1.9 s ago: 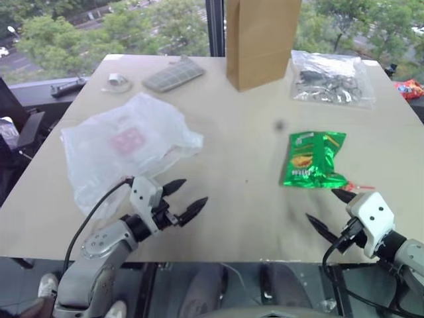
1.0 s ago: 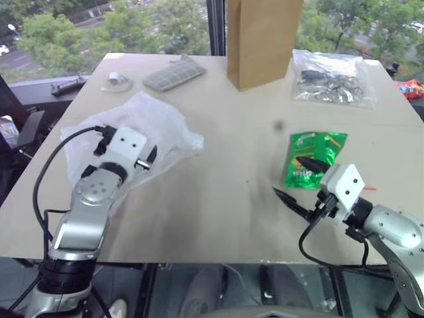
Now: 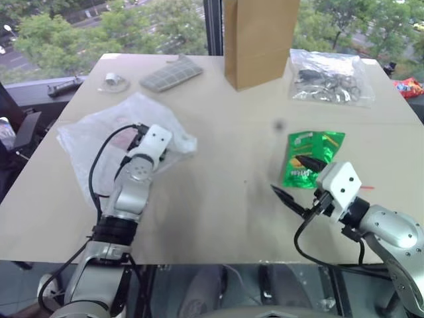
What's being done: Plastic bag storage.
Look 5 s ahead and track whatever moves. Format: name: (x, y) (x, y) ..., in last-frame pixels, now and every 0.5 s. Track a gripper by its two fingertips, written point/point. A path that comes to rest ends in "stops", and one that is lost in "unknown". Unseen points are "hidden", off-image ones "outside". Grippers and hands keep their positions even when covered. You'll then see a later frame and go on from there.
white plastic shopping bag: (122, 147) (137, 129) (161, 122) (171, 125) (184, 118) (194, 110) (199, 111) (194, 116) (190, 121) (194, 121) (197, 121)
green chip bag: (314, 160) (314, 160) (314, 159) (314, 154) (298, 148) (243, 141) (236, 175) (242, 177) (248, 179) (250, 180) (256, 183)
left gripper: (155, 144)/(160, 146) (146, 89)/(151, 91) (164, 78)/(167, 80) (179, 81)/(182, 83) (189, 72)/(192, 74) (199, 63)/(202, 65) (198, 64)/(203, 68) (164, 94)/(181, 105) (129, 124)/(160, 142) (132, 146)/(161, 159) (162, 134)/(172, 137)
right gripper: (270, 184)/(295, 156) (269, 179)/(293, 151) (285, 176)/(307, 150) (302, 175)/(317, 161) (298, 160)/(301, 156) (258, 154)/(262, 147) (253, 184)/(255, 178) (258, 186)/(261, 181) (263, 189)/(266, 184) (264, 191)/(267, 186) (269, 195)/(271, 189)

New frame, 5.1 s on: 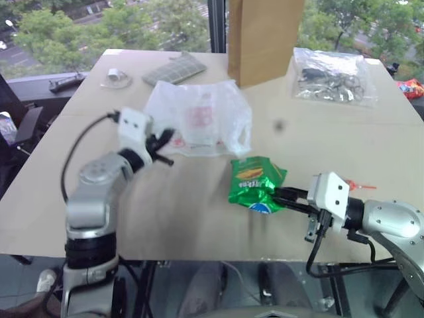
white plastic shopping bag: (197, 121) (201, 118) (201, 119) (207, 120) (206, 124) (210, 125) (213, 124) (212, 127) (211, 129) (215, 129) (221, 128)
green chip bag: (257, 184) (260, 183) (258, 172) (227, 160) (212, 160) (223, 142) (233, 121) (223, 125) (217, 128) (219, 127) (223, 125)
left gripper: (168, 129)/(174, 131) (172, 108)/(174, 110) (173, 105)/(175, 107) (177, 100)/(179, 103) (181, 116)/(183, 119) (185, 127)/(186, 129) (188, 134)/(189, 137) (198, 136)/(199, 139) (206, 135)/(207, 138) stops
right gripper: (270, 196)/(272, 190) (277, 195)/(280, 189) (276, 184)/(279, 178) (244, 170)/(248, 164) (226, 167)/(230, 161) (233, 151)/(236, 146) (243, 130)/(247, 124) (234, 137)/(243, 122) (248, 141)/(262, 120) (327, 188)/(347, 167) (333, 187)/(339, 180)

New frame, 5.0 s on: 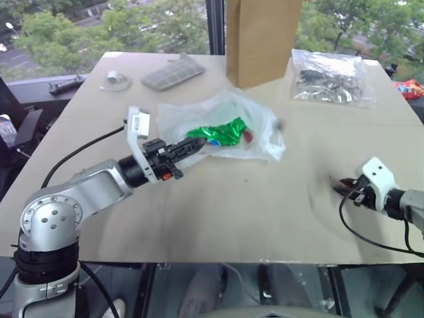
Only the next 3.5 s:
white plastic shopping bag: (221, 128) (216, 128) (212, 129) (212, 129) (209, 129) (226, 100) (259, 68) (271, 85)
green chip bag: (223, 125) (221, 124) (219, 123) (217, 124) (213, 127) (230, 114) (258, 100) (262, 107)
red lollipop: (356, 185) hidden hidden hidden (201, 148) (201, 148) hidden hidden
left gripper: (205, 138)/(207, 140) (204, 144)/(205, 147) (202, 150)/(204, 153) (197, 142)/(199, 145) (188, 130)/(190, 133) (179, 78)/(180, 79) (180, 17)/(182, 18) (206, 42)/(208, 45)
right gripper: (333, 187)/(339, 180) (264, 165)/(269, 158) (195, 142)/(199, 136) (204, 143)/(219, 122) (244, 146)/(266, 121) (302, 89)/(307, 85) (367, 25)/(370, 23) (369, 62)/(372, 58)

